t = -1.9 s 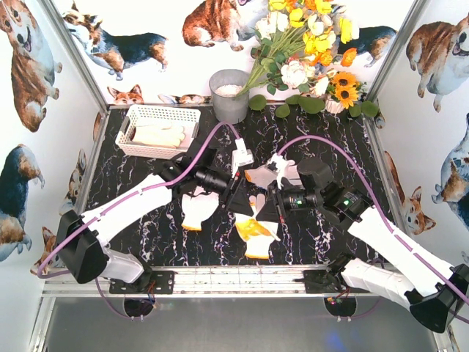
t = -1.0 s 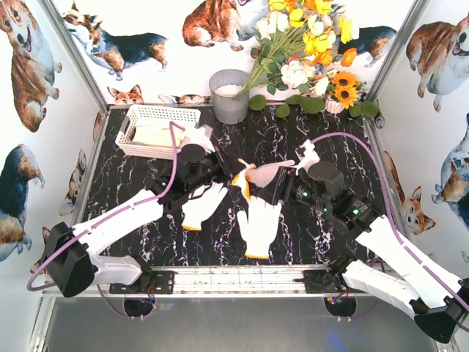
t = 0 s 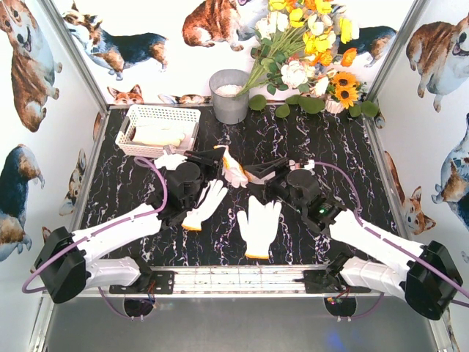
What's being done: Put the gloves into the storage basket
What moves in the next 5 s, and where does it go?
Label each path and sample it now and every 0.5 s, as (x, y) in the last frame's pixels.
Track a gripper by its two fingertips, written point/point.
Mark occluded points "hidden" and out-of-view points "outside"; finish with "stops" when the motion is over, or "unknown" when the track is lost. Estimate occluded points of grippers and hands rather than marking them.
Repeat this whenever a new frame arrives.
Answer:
yellow-palmed glove: (232, 167) (228, 164) (228, 162) (228, 160) (235, 172) (247, 198) (256, 212) (261, 218) stops
robot's left gripper: (223, 148)/(223, 148) (219, 144)/(219, 144) (221, 143)/(221, 143) (223, 142)/(223, 142) (223, 156)/(223, 156) (238, 189)/(239, 189) (228, 214)/(240, 205) (238, 231)/(247, 229) (256, 235)/(261, 233) (259, 238)/(264, 237) (264, 235)/(265, 235)
robot's right gripper: (246, 167)/(247, 183) (238, 163)/(240, 181) (239, 152)/(239, 169) (237, 159)/(237, 163) (247, 167)/(247, 167) (253, 185)/(253, 185) (260, 209)/(260, 209) (266, 219)/(275, 221) (277, 228)/(287, 230) (279, 229)/(286, 231) (277, 234)/(279, 235)

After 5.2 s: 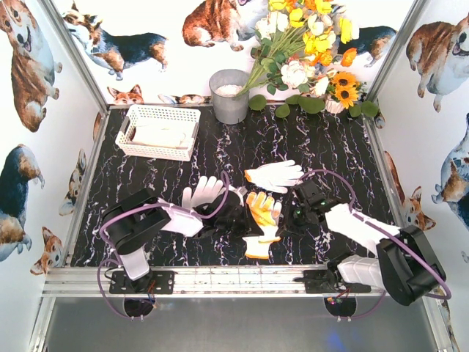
yellow-palmed glove: (263, 218) (260, 219) (259, 222) stops
robot's left gripper: (264, 234)/(264, 234) (256, 239)/(256, 239) (251, 245)/(251, 245) (247, 245)/(247, 245) (243, 230)/(250, 231) (261, 244)/(265, 245) (260, 250)/(262, 251) (258, 252)/(260, 253) (255, 252)/(259, 254) (243, 235)/(255, 237) (239, 240)/(245, 239)
robot's right gripper: (277, 234)/(277, 234) (272, 239)/(272, 239) (267, 247)/(267, 247) (267, 249)/(267, 249) (267, 227)/(277, 232) (266, 219)/(275, 227) (261, 214)/(268, 220) (265, 206)/(268, 207) (272, 207)/(275, 209) (271, 213)/(283, 219) (264, 245)/(276, 252)

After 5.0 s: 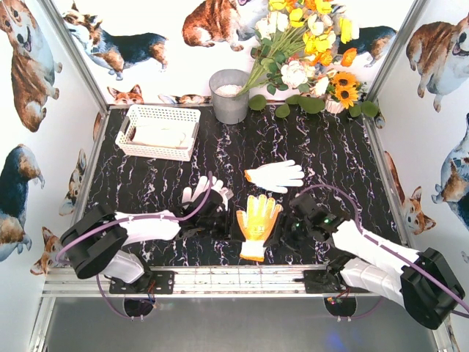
yellow-palmed glove: (257, 225) (257, 225) (256, 225) (256, 225) (256, 225) (257, 225) (256, 226) (249, 228) (243, 228) (240, 227) (239, 225)
white glove with orange cuff: (258, 228) (257, 228) (257, 228) (257, 228) (257, 228) (257, 228) (256, 229) (250, 231) (244, 230) (241, 230) (239, 227)
robot's left gripper: (239, 240)/(245, 239) (240, 246)/(244, 245) (241, 248)/(243, 248) (240, 250)/(244, 249) (243, 252)/(247, 251) (249, 254)/(253, 253) (251, 254)/(252, 254) (238, 254)/(239, 254) (227, 253)/(228, 253) (220, 242)/(223, 242) (222, 242)/(227, 240)
robot's right gripper: (264, 245)/(276, 252) (261, 253)/(267, 257) (260, 256)/(264, 259) (261, 257)/(262, 258) (260, 258)/(261, 258) (260, 257)/(260, 257) (259, 253)/(262, 255) (258, 227)/(266, 230) (249, 220)/(253, 221) (251, 222)/(255, 223) (263, 224)/(267, 226)

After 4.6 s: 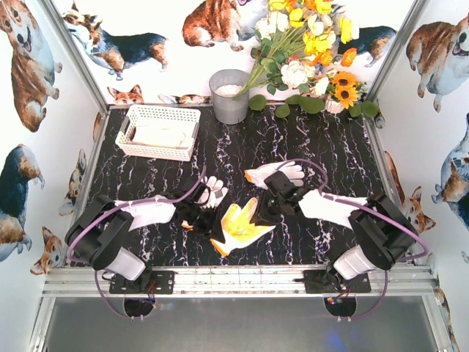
yellow-palmed glove: (240, 227) (239, 225) (238, 223) (237, 221) (235, 219) (234, 220) (233, 220) (232, 221) (233, 224) stops
white glove with orange cuff: (240, 230) (239, 227) (238, 225) (237, 223) (235, 222) (234, 222) (233, 222) (232, 222) (233, 225) stops
robot's left gripper: (220, 242)/(225, 242) (224, 240)/(227, 238) (224, 228)/(224, 228) (217, 217)/(218, 217) (216, 217)/(216, 217) (216, 219)/(216, 219) (211, 214)/(211, 215) (213, 214)/(213, 214) (212, 219)/(218, 220) (214, 218)/(219, 216) (217, 220)/(222, 219)
robot's right gripper: (252, 222)/(255, 224) (264, 223)/(267, 225) (263, 221)/(272, 223) (237, 203)/(245, 201) (227, 197)/(233, 195) (215, 194)/(219, 192) (216, 204)/(220, 201) (216, 212)/(219, 210) (225, 212)/(225, 212) stops

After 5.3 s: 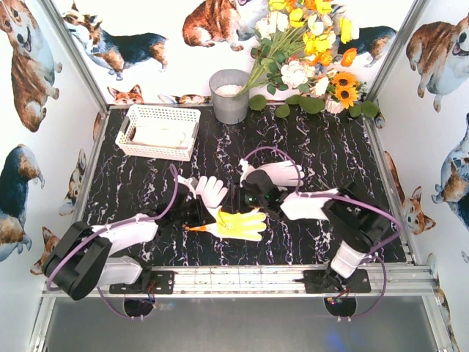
yellow-palmed glove: (233, 224) (229, 214) (218, 189) (208, 165) (197, 141) (190, 135) (184, 131) (179, 129) (176, 124) (168, 116) (165, 119)
white glove with orange cuff: (233, 226) (227, 216) (216, 191) (205, 167) (194, 144) (187, 138) (182, 134) (177, 131) (174, 126) (166, 119) (163, 122)
cream glove: (158, 136) (158, 136) (158, 136) (158, 136) (158, 136) (158, 135) (155, 134) (151, 133) stops
robot's left gripper: (215, 221)/(216, 221) (212, 205)/(213, 205) (211, 172)/(212, 172) (195, 147)/(196, 147) (192, 130)/(193, 131) (180, 121)/(181, 122) (169, 122)/(170, 122) (163, 120)/(164, 120) (164, 113)/(165, 113) (152, 108)/(153, 107) (148, 113)/(149, 113)
robot's right gripper: (222, 208)/(229, 207) (242, 194)/(254, 192) (257, 189)/(271, 188) (251, 192)/(265, 192) (246, 193)/(260, 194) (240, 192)/(254, 194) (235, 195)/(248, 196) (231, 196)/(244, 197) (227, 197)/(240, 198) stops

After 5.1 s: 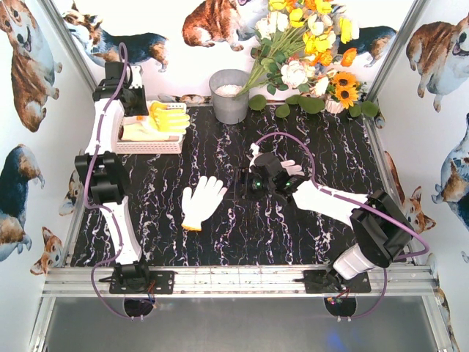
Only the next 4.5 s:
yellow-palmed glove: (164, 120) (159, 122) (154, 125) (154, 122) (158, 118) (165, 114) (160, 117) (153, 122) (151, 127) (149, 128)
white glove with orange cuff: (163, 122) (158, 125) (152, 127) (152, 124) (157, 120) (163, 116) (159, 119) (151, 124) (149, 129) (148, 130)
robot's left gripper: (146, 113)/(147, 113) (135, 115)/(136, 115) (135, 117)/(136, 117) (148, 113)/(149, 113) (156, 106)/(157, 106) (163, 103)/(164, 103) (155, 106)/(156, 106) (142, 113)/(143, 113) (136, 121)/(137, 121) (133, 126)/(134, 126)

